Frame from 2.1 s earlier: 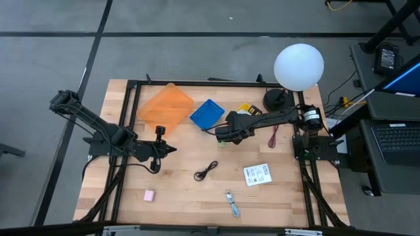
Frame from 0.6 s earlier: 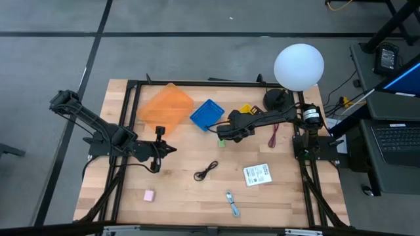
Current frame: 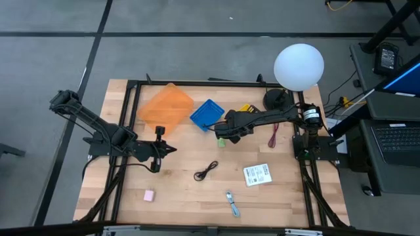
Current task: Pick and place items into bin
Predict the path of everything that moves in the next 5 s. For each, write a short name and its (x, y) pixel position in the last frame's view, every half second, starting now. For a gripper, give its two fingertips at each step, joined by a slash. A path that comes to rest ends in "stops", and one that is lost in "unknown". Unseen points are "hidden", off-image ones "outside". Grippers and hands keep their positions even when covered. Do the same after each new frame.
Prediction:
robot's left gripper: (177, 149)/(177, 150) (177, 150)/(177, 150) (177, 149)/(177, 150) (176, 154)/(176, 154) (175, 158)/(175, 158) (175, 158)/(175, 158) (175, 158)/(175, 158) (178, 159)/(178, 159) (185, 158)/(185, 158) (197, 167)/(197, 167) (205, 171)/(205, 172)
robot's right gripper: (243, 124)/(248, 119) (243, 124)/(247, 119) (237, 128)/(242, 122) (231, 142)/(236, 136) (217, 168)/(218, 160) (218, 170)/(219, 162) (218, 169)/(217, 161) (225, 165)/(224, 157) (230, 158)/(230, 151) (234, 156)/(235, 148) (234, 155)/(235, 147)

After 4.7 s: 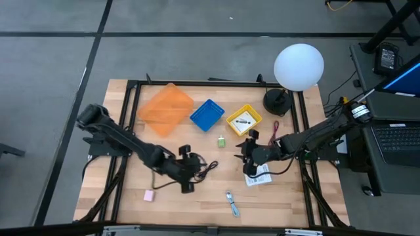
black coiled cable: (205, 171) (205, 171) (205, 171) (205, 171) (205, 171) (205, 170) (204, 169) (203, 167) (201, 161) (201, 146) (203, 130)
robot's left gripper: (200, 170)/(200, 170) (206, 168)/(206, 169) (207, 165)/(209, 172) (207, 166)/(210, 174) (205, 170)/(207, 177) (203, 173)/(204, 175) (193, 167)/(193, 169) (197, 166)/(197, 168) (196, 163)/(195, 164) (198, 147)/(198, 149) (199, 131)/(199, 132)

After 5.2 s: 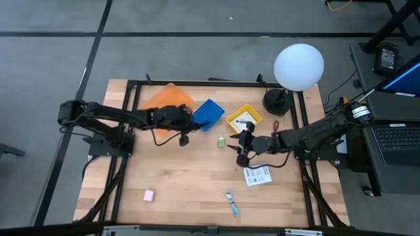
black coiled cable: (203, 124) (207, 114) stops
robot's left gripper: (200, 126)/(200, 128) (205, 114)/(206, 116) (205, 109)/(206, 110) (207, 113)/(207, 114) (207, 114)/(208, 115) (206, 113)/(207, 115) (206, 112)/(208, 116) (208, 111)/(209, 115) (199, 114)/(199, 118) (193, 135)/(193, 138) (195, 143)/(195, 143)
robot's right gripper: (228, 145)/(229, 138) (224, 137)/(227, 130) (223, 131)/(226, 124) (223, 127)/(226, 119) (223, 127)/(225, 119) (223, 127)/(225, 119) (223, 127)/(225, 119) (223, 127)/(225, 119) (223, 127)/(225, 119) (223, 127)/(226, 120) (227, 127)/(230, 120)

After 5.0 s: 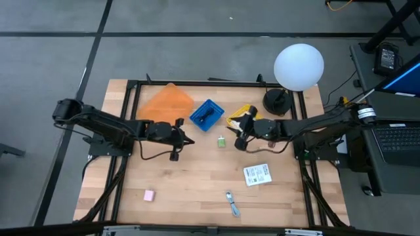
red coiled cable: (274, 134) (274, 134) (274, 134) hidden hidden (273, 134) (272, 132) (269, 131) (261, 131) (253, 132) (245, 134)
robot's left gripper: (195, 143)/(195, 143) (191, 143)/(191, 143) (191, 136)/(191, 137) (191, 132)/(191, 132) (191, 132)/(191, 132) (191, 132)/(191, 132) (191, 132)/(191, 132) (191, 132)/(191, 132) (191, 133)/(191, 133) (190, 133)/(190, 134) (188, 139)/(188, 140)
robot's right gripper: (227, 127)/(230, 120) (248, 135)/(252, 130) (266, 136)/(272, 134) (271, 138)/(278, 137) (272, 139)/(278, 139) (269, 138)/(275, 138) (273, 139)/(275, 139) (274, 140)/(274, 140) (274, 140)/(274, 140) (261, 137)/(261, 137) (240, 145)/(240, 145)

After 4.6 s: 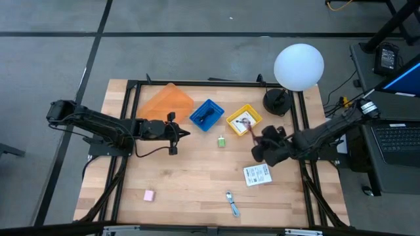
red coiled cable: (251, 132) (244, 134) (236, 137) (231, 139) (229, 140) (222, 137) (206, 135) (200, 136) stops
robot's left gripper: (190, 134)/(190, 134) (186, 139)/(186, 139) (187, 136)/(187, 137) (187, 133)/(187, 134) (187, 130)/(187, 134) (188, 129)/(188, 137) (197, 131)/(196, 139) (202, 132)/(201, 141) (202, 133)/(201, 140) (202, 135)/(202, 137) (202, 136)/(202, 136)
robot's right gripper: (256, 139)/(256, 139) (238, 147)/(238, 147) (236, 145)/(236, 145) (234, 141)/(234, 141) (232, 142)/(232, 142) (231, 137)/(231, 137) (210, 137)/(210, 137) (205, 138)/(205, 138) stops

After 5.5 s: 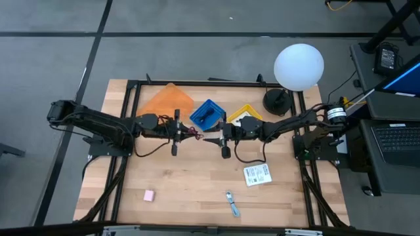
red coiled cable: (195, 133) (180, 125) (170, 117) (163, 108) (162, 106) (165, 109) (167, 111) (169, 116) stops
robot's left gripper: (198, 133)/(198, 134) (183, 125)/(183, 125) (171, 114)/(171, 114) (167, 110)/(168, 111) (166, 106)/(167, 107) (166, 109)/(167, 110) (166, 112)/(167, 113) (168, 110)/(170, 113) (171, 110)/(171, 111) (164, 137)/(164, 137) (160, 159)/(160, 159)
robot's right gripper: (203, 139)/(203, 133) (215, 137)/(215, 130) (219, 129)/(219, 129) (219, 125)/(219, 125) (219, 120)/(219, 120) stops

